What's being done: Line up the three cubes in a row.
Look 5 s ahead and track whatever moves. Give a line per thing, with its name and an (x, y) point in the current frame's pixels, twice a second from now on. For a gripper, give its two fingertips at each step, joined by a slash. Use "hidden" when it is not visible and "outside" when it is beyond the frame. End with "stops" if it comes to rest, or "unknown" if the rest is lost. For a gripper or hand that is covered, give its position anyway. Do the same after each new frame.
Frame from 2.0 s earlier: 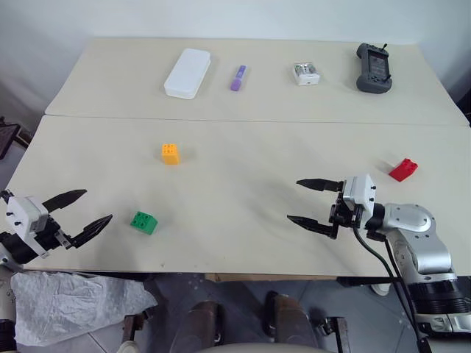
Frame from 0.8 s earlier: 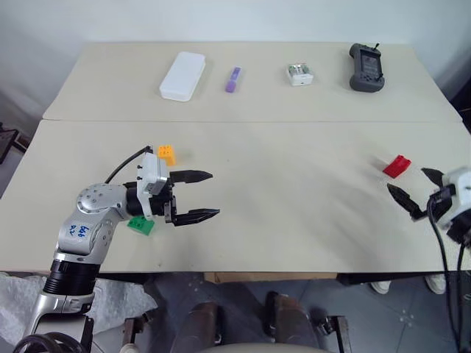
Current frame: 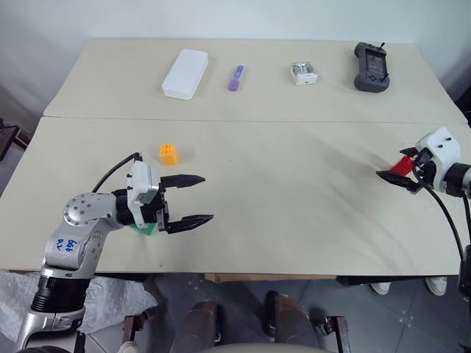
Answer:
red toy brick: (401, 168) (401, 168) (399, 166) (393, 165) (355, 172) (311, 180) (276, 188) (276, 188) (272, 188) (276, 189) (280, 190)
left gripper: (205, 179)/(214, 216) (207, 179)/(215, 216) (209, 183)/(214, 222) (210, 187)/(214, 225) (196, 190)/(202, 227) (179, 193)/(187, 230) (165, 196)/(174, 232) (163, 193)/(175, 227) (38, 213)/(70, 224) (75, 216)/(101, 226) (111, 219)/(132, 227)
right gripper: (399, 152)/(375, 172) (409, 147)/(384, 168) (410, 156)/(386, 175) (403, 158)/(383, 174) (362, 163)/(353, 177) (314, 171)/(311, 186) (274, 179)/(277, 195) (286, 165)/(290, 197) (297, 160)/(294, 199) (293, 175)/(291, 215) (289, 190)/(289, 230)

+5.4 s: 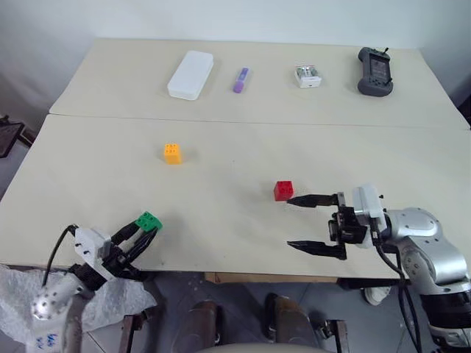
green toy brick: (149, 223) (209, 184) (241, 189) stops
orange toy brick: (172, 154) hidden (174, 152) (171, 152) (171, 152) (173, 152) (171, 153) (173, 153) (175, 157) (201, 179) (206, 187)
left gripper: (141, 221)/(158, 228) (207, 176)/(212, 192) (240, 180)/(242, 196) (241, 172)/(240, 199) (176, 171)/(191, 199) (98, 191)/(130, 199) (144, 156)/(174, 159) (162, 152)/(185, 153) (167, 155)/(178, 165) (194, 172)/(198, 187) (195, 176)/(198, 195)
right gripper: (286, 201)/(287, 243) (306, 200)/(303, 238) (336, 198)/(323, 231) (330, 199)/(315, 232) (312, 179)/(297, 212) (295, 163)/(282, 198) (294, 160)/(282, 194) (293, 165)/(281, 199) (299, 170)/(286, 204) (316, 188)/(303, 222) (325, 196)/(313, 230)

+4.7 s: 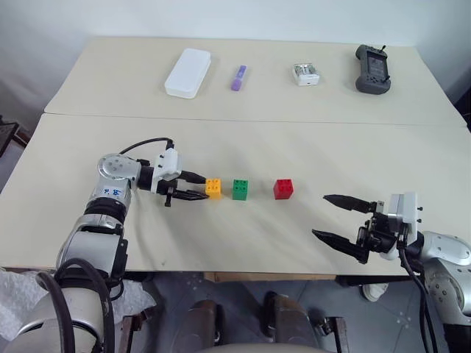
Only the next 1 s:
orange toy brick: (213, 189) (201, 187) (189, 187)
left gripper: (208, 180)/(210, 196) (184, 174)/(188, 195) (157, 166)/(163, 194)

